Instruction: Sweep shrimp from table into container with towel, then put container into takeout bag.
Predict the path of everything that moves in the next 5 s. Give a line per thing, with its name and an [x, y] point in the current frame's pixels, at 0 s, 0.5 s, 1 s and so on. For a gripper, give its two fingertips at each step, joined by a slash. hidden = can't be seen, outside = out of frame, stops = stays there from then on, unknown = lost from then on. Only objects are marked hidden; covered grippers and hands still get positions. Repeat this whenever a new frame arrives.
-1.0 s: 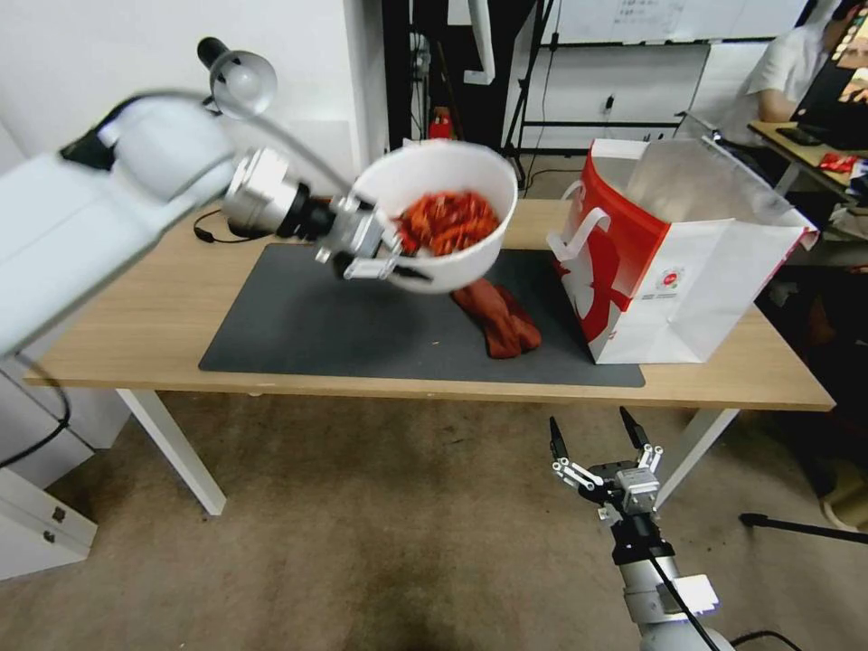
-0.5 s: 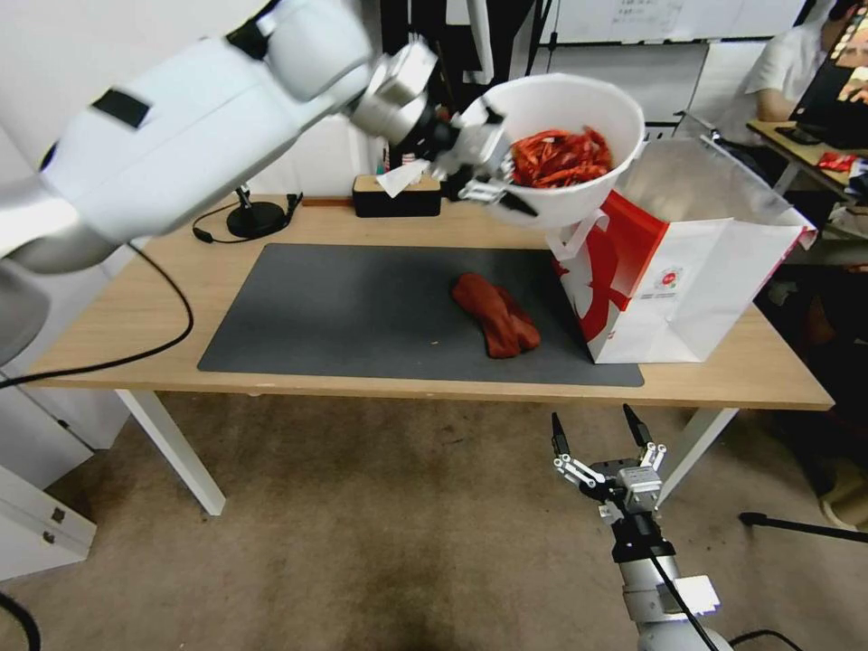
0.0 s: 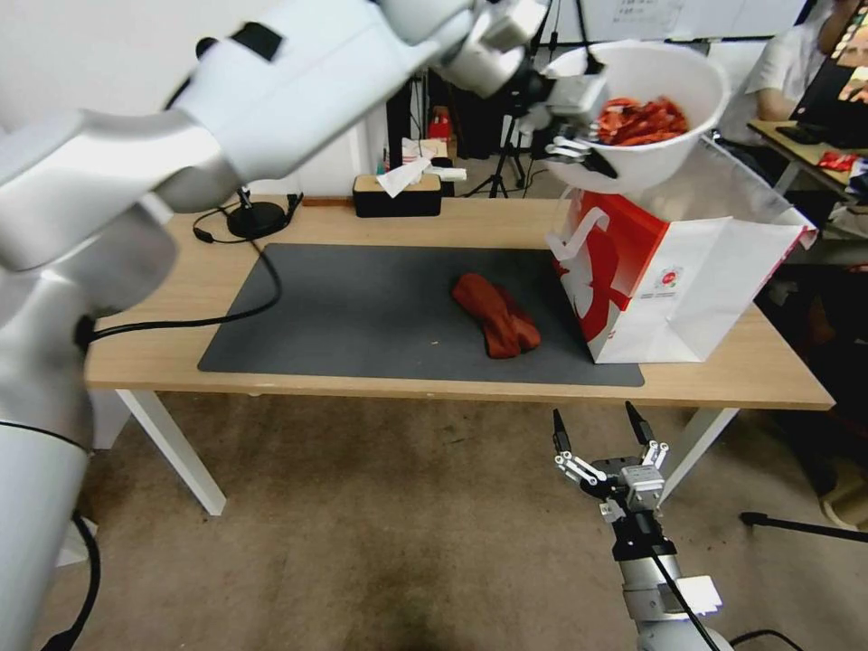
white container of shrimp: [633, 115] [684, 118] [699, 157] [664, 224] [657, 252] stops
robot's left gripper: [610, 173]/[609, 174] [676, 169]/[676, 170] [684, 205]/[684, 205] [700, 190]/[685, 219] [705, 62]/[679, 146] outside/[511, 12] [199, 7]/[281, 73] [123, 163]/[212, 195] [136, 287]/[220, 300] [174, 361]/[249, 367] [209, 398]/[278, 407]
robot's right gripper: [628, 405]/[558, 413] [629, 403]/[558, 410] [629, 401]/[558, 407] [632, 401]/[560, 407] [630, 400]/[558, 406] [623, 404]/[553, 411] [613, 408]/[544, 416] [612, 411]/[542, 418] [609, 415]/[540, 422] [606, 419]/[538, 426] [608, 425]/[539, 430]

